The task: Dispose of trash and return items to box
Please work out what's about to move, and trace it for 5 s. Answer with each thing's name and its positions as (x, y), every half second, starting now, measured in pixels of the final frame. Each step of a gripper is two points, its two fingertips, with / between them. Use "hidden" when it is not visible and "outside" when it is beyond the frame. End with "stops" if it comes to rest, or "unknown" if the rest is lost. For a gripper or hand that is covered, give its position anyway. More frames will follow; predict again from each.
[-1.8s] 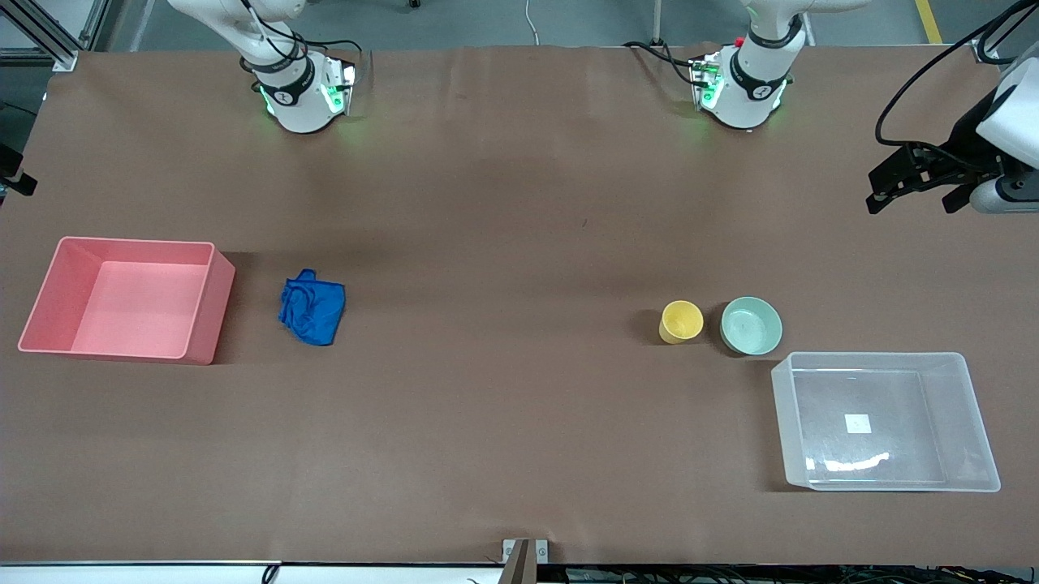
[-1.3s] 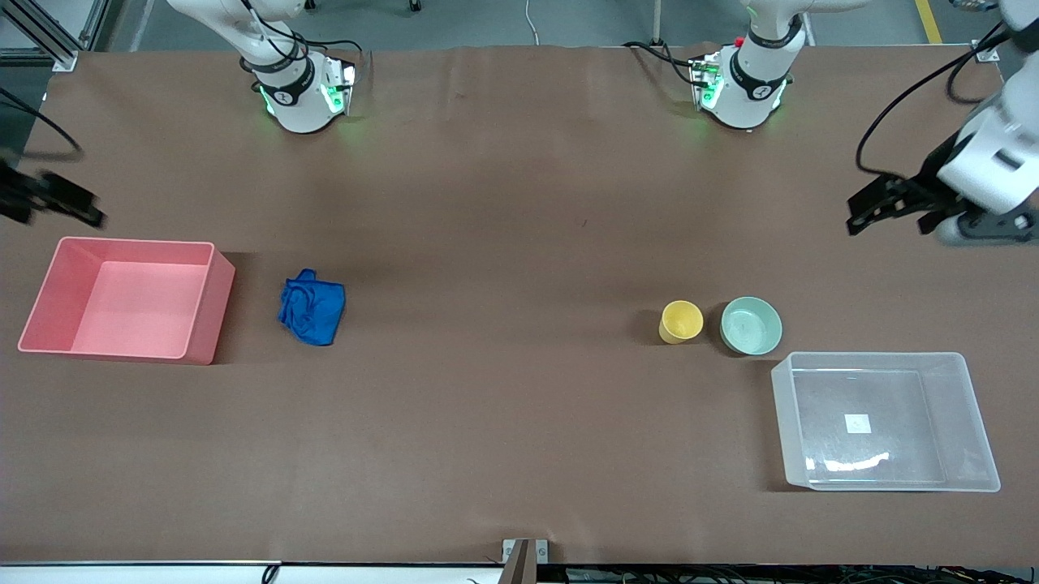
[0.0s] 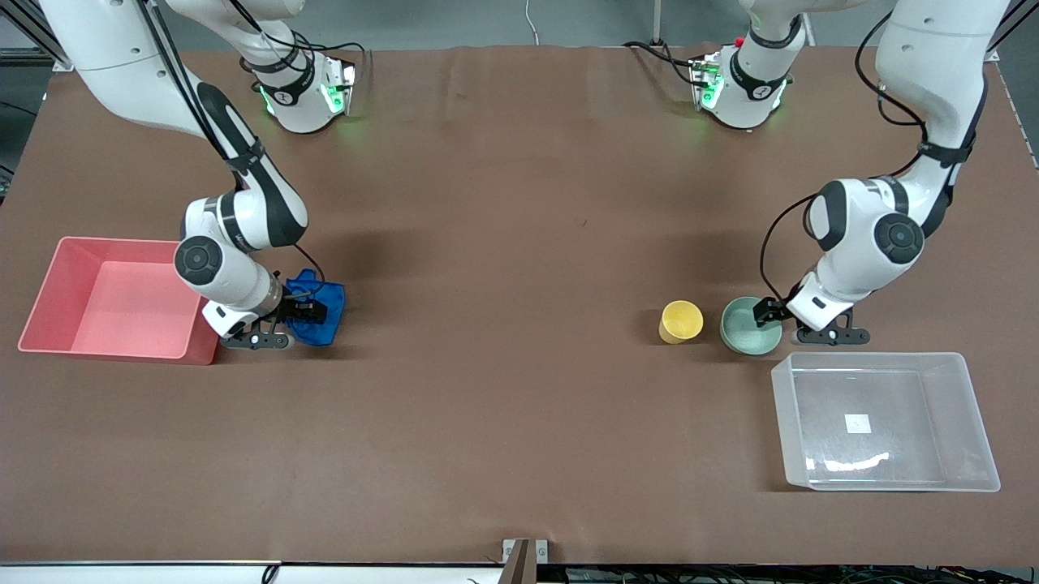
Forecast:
blue cloth: (312, 308) (292, 304) (271, 299) (188, 291) (127, 287) (166, 295) stops
mint green bowl: (750, 326) (761, 323) (773, 321) (808, 351) (843, 393) (841, 407) (831, 409) stops
robot's left gripper: (759, 323)/(796, 324) (765, 333)/(776, 333) (779, 327)/(781, 327) (849, 350)/(851, 350) (877, 409)/(879, 410) (864, 414)/(865, 414) (855, 421)/(872, 423) (856, 409)/(910, 420) (753, 336)/(803, 347) (687, 316)/(730, 328) (681, 327)/(703, 333)
robot's right gripper: (279, 318)/(318, 319) (295, 322)/(309, 322) (279, 316)/(285, 317) (155, 299)/(161, 299) (110, 301)/(116, 300) (145, 306)/(167, 302) (83, 299)/(137, 299) outside/(65, 227) outside/(27, 186) outside/(30, 203) outside/(31, 204)

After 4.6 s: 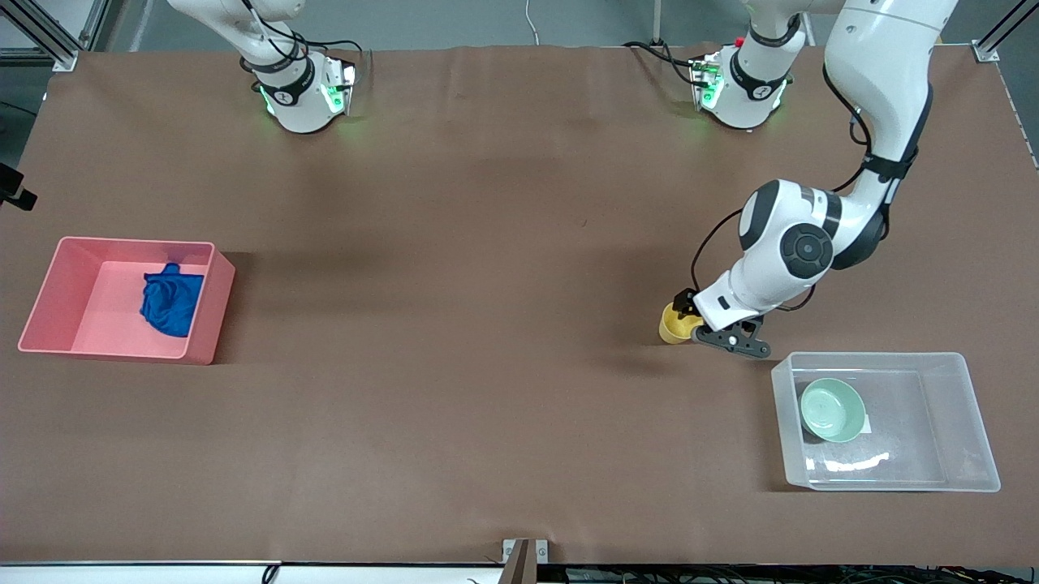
yellow cup: (680, 321) (680, 321) (704, 347) (838, 388) (846, 407) (833, 418) stops
robot's left gripper: (681, 315)/(722, 327) (684, 329)/(697, 333) (721, 357)/(723, 357) (850, 396)/(852, 397) (861, 415)/(863, 416) (840, 424)/(850, 426) (868, 421)/(918, 434) (894, 334)/(959, 345) (901, 272)/(974, 287) (913, 216)/(990, 225) (911, 202)/(986, 206)

